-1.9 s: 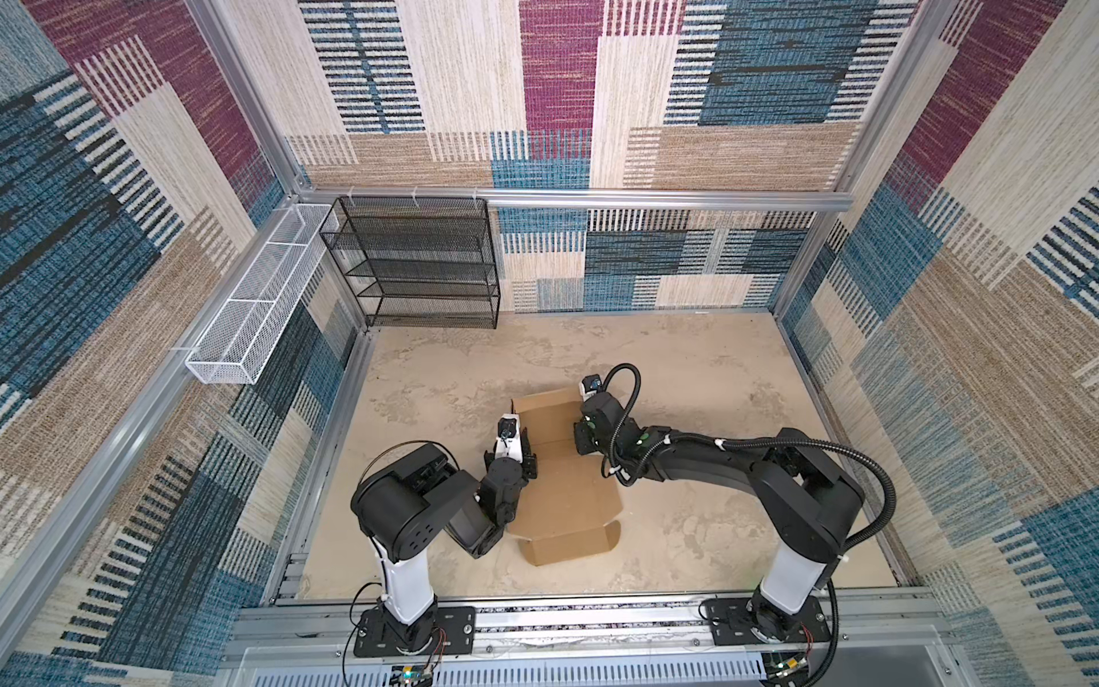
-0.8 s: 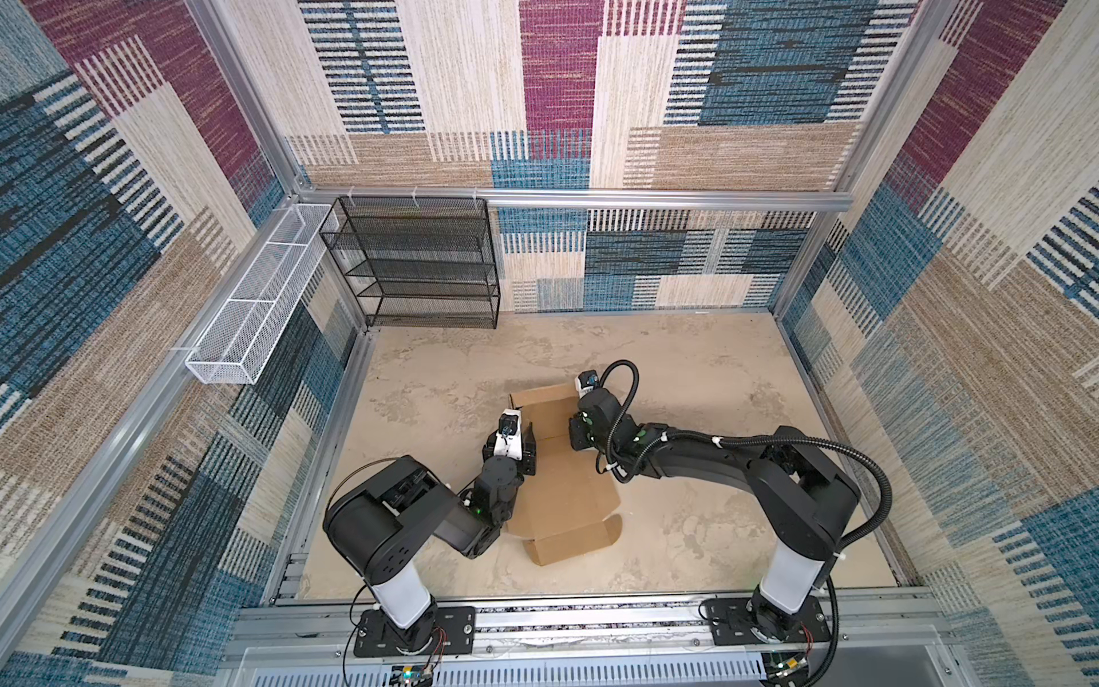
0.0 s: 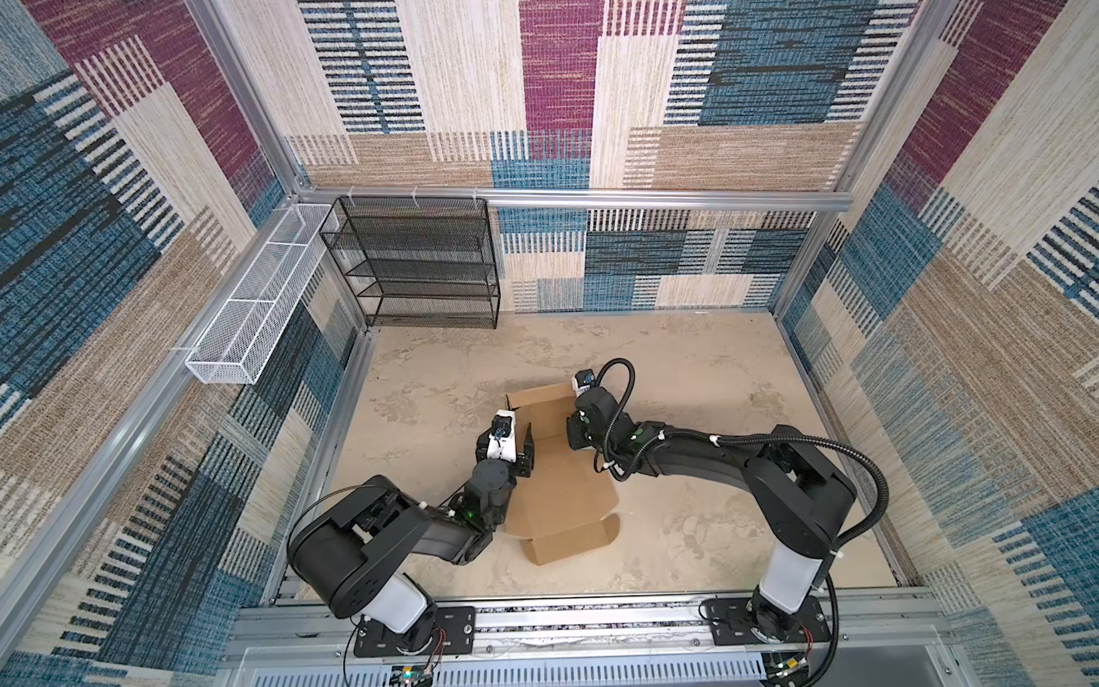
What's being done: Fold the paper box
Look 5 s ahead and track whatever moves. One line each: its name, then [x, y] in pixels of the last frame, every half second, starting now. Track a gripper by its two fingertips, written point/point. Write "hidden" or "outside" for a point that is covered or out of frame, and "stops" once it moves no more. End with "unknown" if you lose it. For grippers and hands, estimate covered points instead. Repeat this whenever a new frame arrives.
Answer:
robot's left gripper: [501, 421]/[529, 425] [494, 423]/[523, 427] [488, 423]/[517, 426] [500, 415]/[519, 418] [493, 415]/[515, 417] [500, 413]/[505, 414] [503, 412]/[505, 412] stops

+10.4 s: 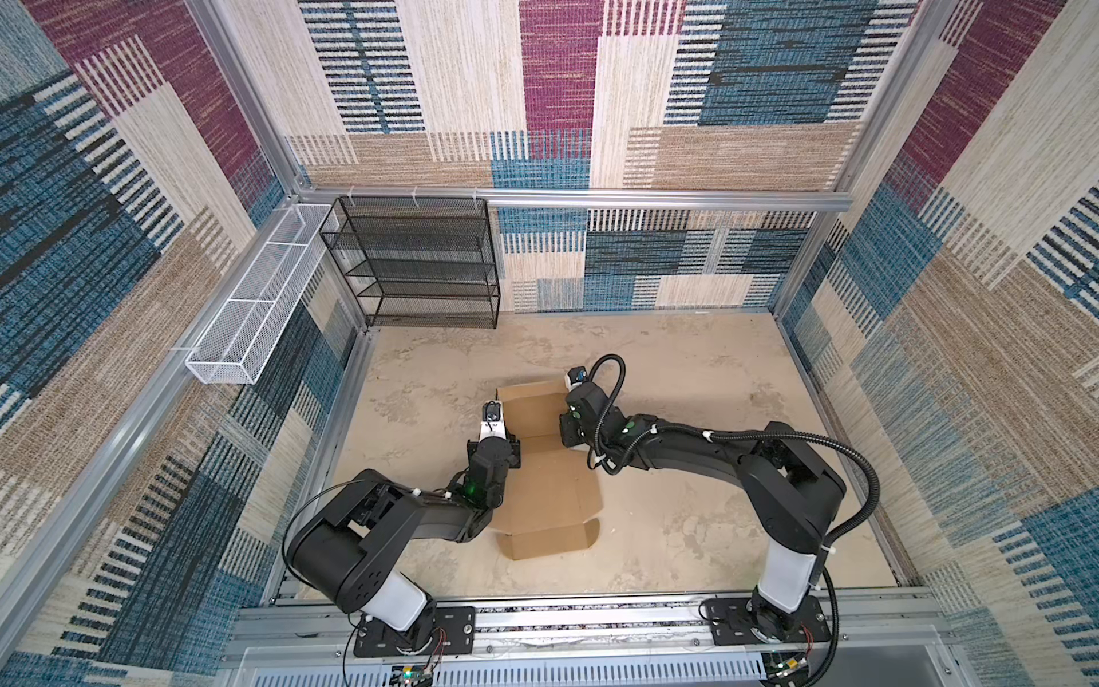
brown cardboard box: [543, 469] [546, 473] [546, 472] [545, 470] [538, 464] [542, 459] [557, 457] stops
robot's left gripper: [496, 424]/[503, 424] [492, 427]/[506, 427] [490, 422]/[510, 422] [488, 418]/[515, 419] [472, 414]/[502, 413] [441, 415]/[473, 411] [431, 425]/[464, 421] [430, 432]/[462, 427] stops
robot's right gripper: [566, 416]/[568, 416] [567, 417]/[569, 416] [567, 416]/[569, 416] [563, 411]/[565, 411] [559, 409]/[561, 409] [561, 400]/[563, 400] [580, 401]/[581, 401] [580, 405]/[582, 404] [572, 403]/[583, 401] [569, 396]/[583, 393] [565, 392]/[583, 388]

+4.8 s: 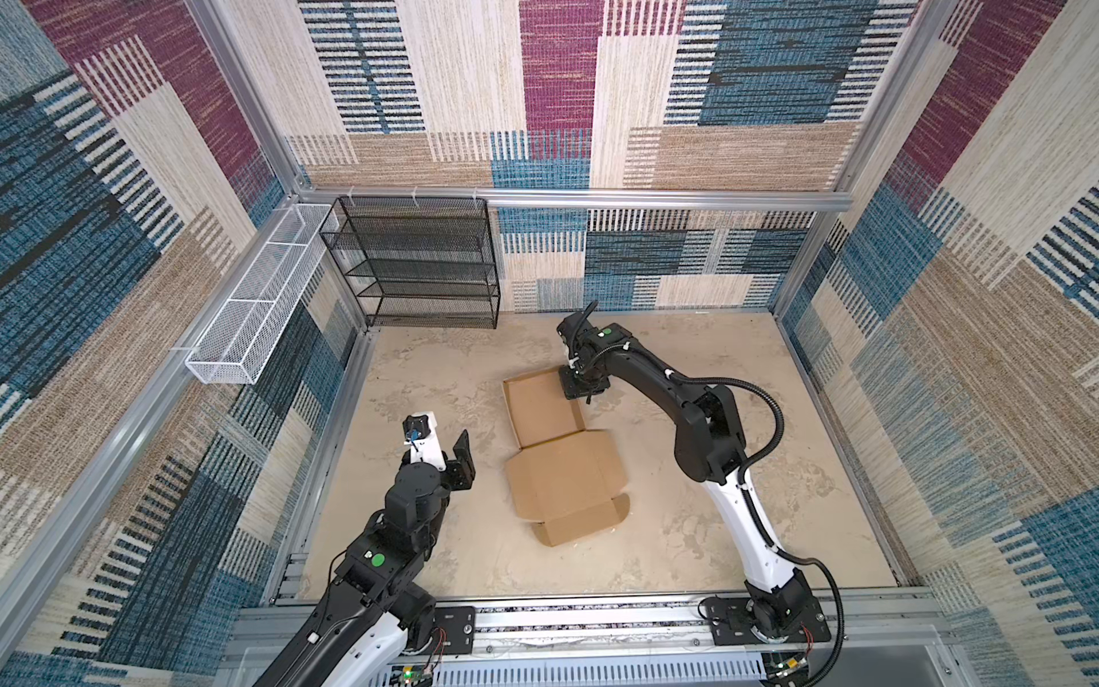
brown cardboard box: [561, 457] [560, 450] [558, 441] [558, 441] [558, 441] [558, 441] [558, 441] [558, 441] [563, 440] [560, 441] [548, 431]
robot's left gripper: [435, 436]/[465, 432] [438, 436]/[467, 433] [439, 437]/[468, 435] [448, 434]/[476, 430] [476, 473]/[506, 460] [495, 517]/[522, 503] [519, 502]/[544, 490] [531, 500]/[548, 491] [540, 492]/[545, 490] [527, 485]/[528, 484] [513, 470]/[515, 470]
robot's right gripper: [567, 394]/[583, 391] [561, 391]/[582, 387] [559, 392]/[583, 387] [564, 362]/[589, 355] [589, 367]/[617, 356] [604, 362]/[633, 352] [604, 361]/[632, 351] [606, 364]/[634, 354] [606, 363]/[634, 353] [604, 360]/[631, 350] [596, 362]/[622, 352]

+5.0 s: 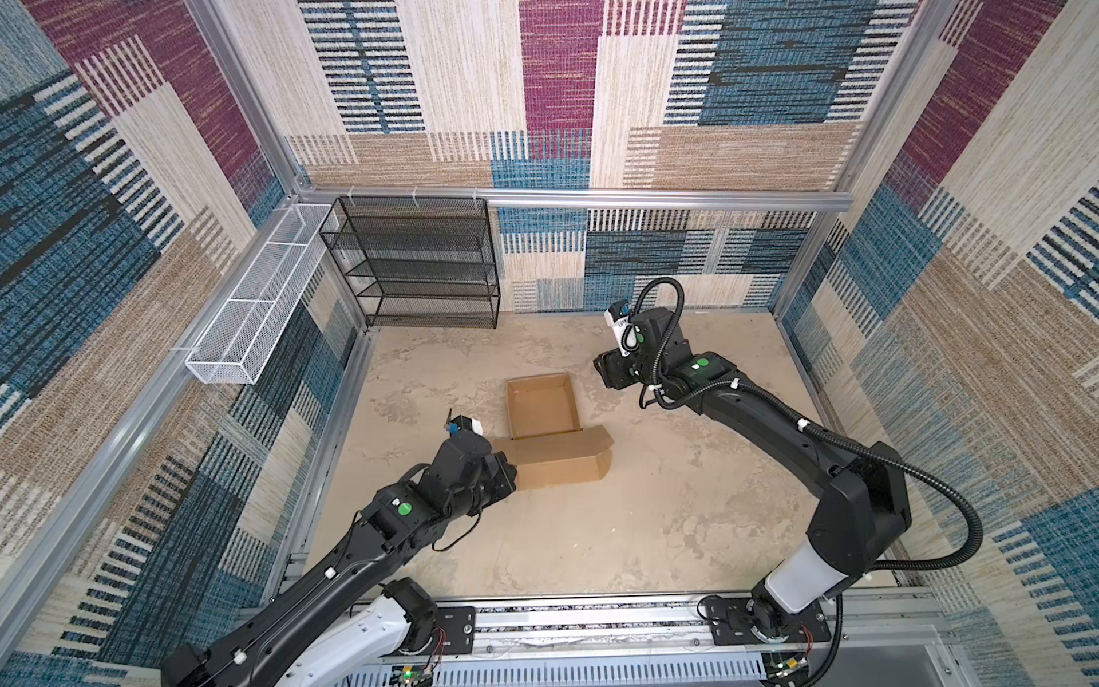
brown cardboard box: [548, 431] [566, 423] [566, 411] [571, 406] [573, 403] [576, 402] [578, 403] [579, 406] stops
robot's left gripper: [513, 470]/[515, 470] [520, 435]/[522, 434] [512, 413]/[514, 412] [519, 407]/[520, 407] [524, 394]/[526, 393] [524, 396]/[525, 395] [524, 396]/[525, 396] [523, 398]/[525, 397] [514, 388]/[524, 385] [474, 360]/[485, 356] [468, 379]/[479, 376]
robot's right gripper: [596, 362]/[622, 352] [588, 379]/[604, 369] [582, 400]/[593, 391] [593, 378]/[611, 367] [569, 401]/[594, 375] [540, 423]/[563, 393] [536, 436]/[556, 406] [546, 427]/[558, 410] [548, 419]/[553, 411] [537, 403]/[539, 401] [542, 376]/[543, 376]

